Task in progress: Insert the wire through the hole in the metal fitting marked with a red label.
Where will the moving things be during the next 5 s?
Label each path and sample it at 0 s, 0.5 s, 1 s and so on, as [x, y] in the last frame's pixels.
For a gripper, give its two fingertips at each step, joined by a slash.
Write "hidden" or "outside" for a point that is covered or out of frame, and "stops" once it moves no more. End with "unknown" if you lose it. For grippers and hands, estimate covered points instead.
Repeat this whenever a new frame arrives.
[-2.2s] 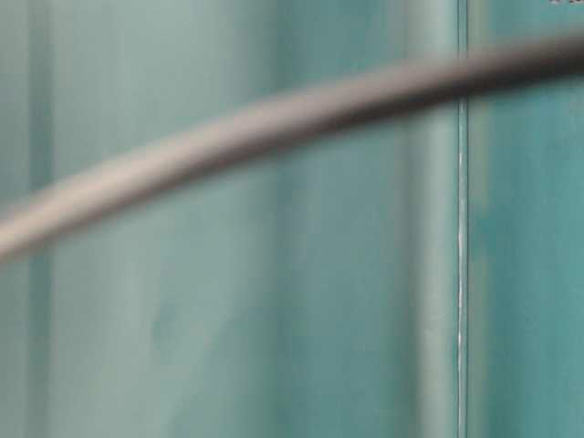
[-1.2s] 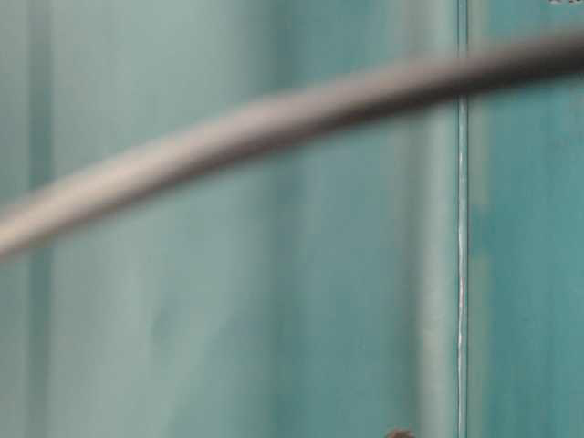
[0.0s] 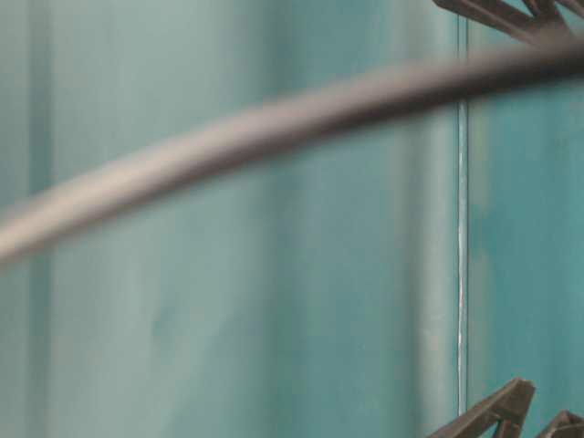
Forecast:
thin white wire: hidden hidden hidden hidden hidden hidden hidden hidden [536, 111] [539, 102] [571, 91]
left gripper: [527, 384]/[576, 418] [527, 383]/[576, 416] [527, 381]/[576, 415] [527, 381]/[576, 414] [527, 380]/[576, 413] [527, 380]/[576, 413] [522, 378]/[571, 411] [489, 375]/[533, 408] [441, 375]/[474, 409] [448, 394]/[457, 400] [490, 436]/[502, 436]
right gripper: [571, 54]/[582, 32] [576, 50]/[582, 29] [581, 47]/[582, 27] [582, 46]/[582, 27] [582, 43]/[582, 30] [582, 43]/[582, 32] [582, 47]/[582, 36] [556, 50]/[568, 39] [526, 50]/[537, 39] [530, 27]/[540, 22] [563, 9]/[572, 8]

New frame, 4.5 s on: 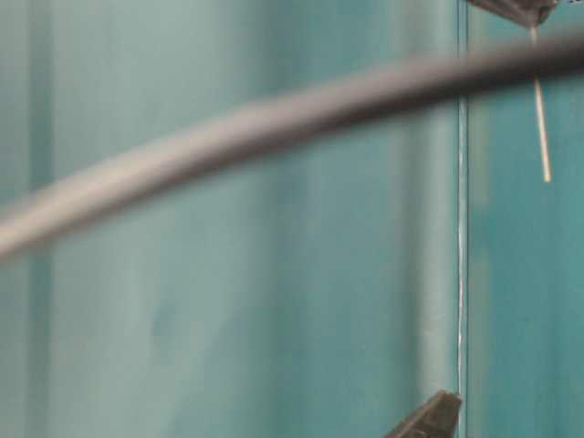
thin white wire: [539, 101] [571, 90] hidden hidden hidden hidden hidden hidden hidden hidden hidden
left gripper: [448, 394]/[456, 400] [491, 436]/[503, 436] outside outside outside outside outside outside outside outside outside
right gripper: [530, 26]/[540, 22] [564, 9]/[573, 7] outside outside outside outside outside outside outside outside outside

